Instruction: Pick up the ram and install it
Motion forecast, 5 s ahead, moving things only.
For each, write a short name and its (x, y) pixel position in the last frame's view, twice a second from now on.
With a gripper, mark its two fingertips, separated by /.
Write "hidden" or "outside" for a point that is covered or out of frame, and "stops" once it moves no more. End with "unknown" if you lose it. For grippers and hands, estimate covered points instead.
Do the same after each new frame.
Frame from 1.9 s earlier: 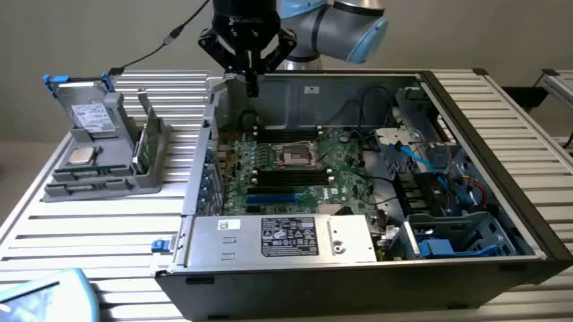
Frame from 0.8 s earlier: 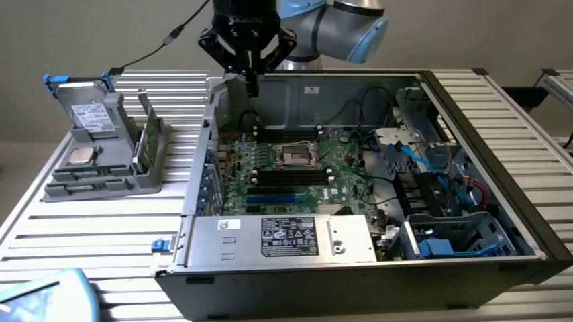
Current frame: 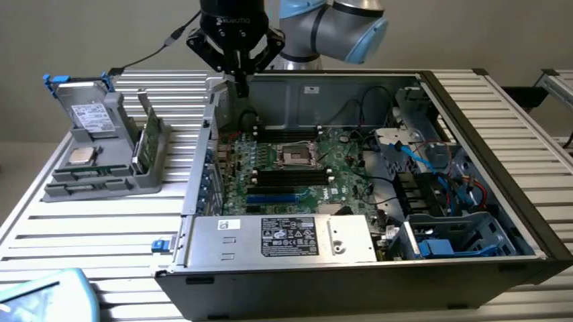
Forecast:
gripper: (243, 92)/(243, 92) (227, 93)/(227, 93) (211, 94)/(211, 94) (195, 95)/(195, 95) (179, 96)/(179, 96) (163, 97)/(163, 97) (147, 98)/(147, 98) (130, 99)/(130, 99) (114, 100)/(114, 100) (98, 101)/(97, 101) (82, 102)/(82, 102)

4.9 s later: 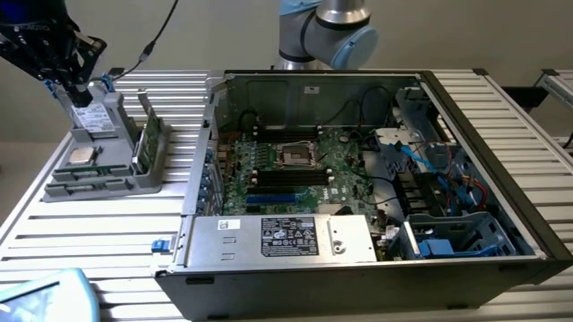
gripper: (85, 102)/(85, 102) (74, 104)/(74, 104) (69, 106)/(68, 106) (63, 108)/(62, 108) (60, 109)/(60, 109) stops

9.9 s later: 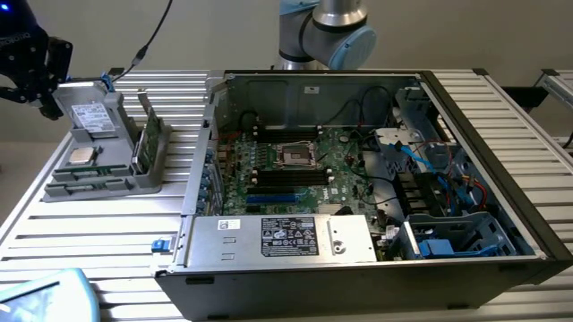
gripper: (55, 115)/(54, 115) (55, 115)/(55, 115) (55, 116)/(55, 116) (55, 116)/(55, 116) (56, 116)/(56, 116) (56, 117)/(56, 117) (56, 117)/(56, 117) (55, 117)/(55, 117) (56, 115)/(54, 120) (59, 113)/(53, 125) (61, 118)/(55, 130)

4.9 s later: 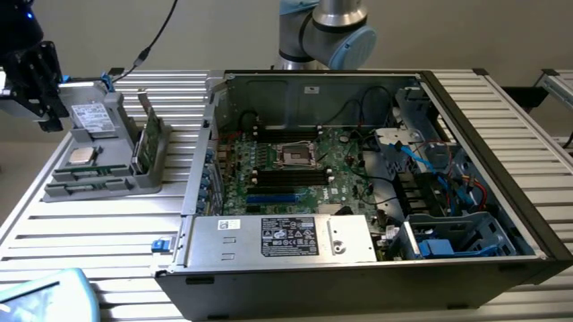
gripper: (61, 117)/(55, 129) (63, 121)/(58, 133) (66, 126)/(60, 138) (66, 130)/(61, 142) (68, 135)/(62, 147) (69, 138)/(64, 150) (71, 142)/(66, 154) (74, 146)/(69, 158) (77, 150)/(72, 162) stops

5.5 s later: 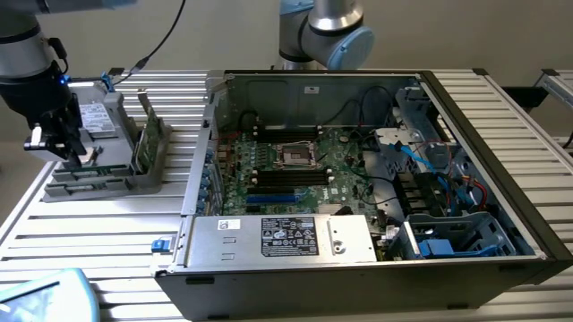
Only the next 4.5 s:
gripper: (79, 154)/(74, 166) (79, 156)/(75, 168) (82, 159)/(77, 171) (85, 163)/(80, 174) (87, 166)/(82, 177) (89, 169)/(85, 180) (91, 172)/(87, 183) (93, 175)/(89, 186) (95, 178)/(92, 189) (97, 180)/(94, 191)

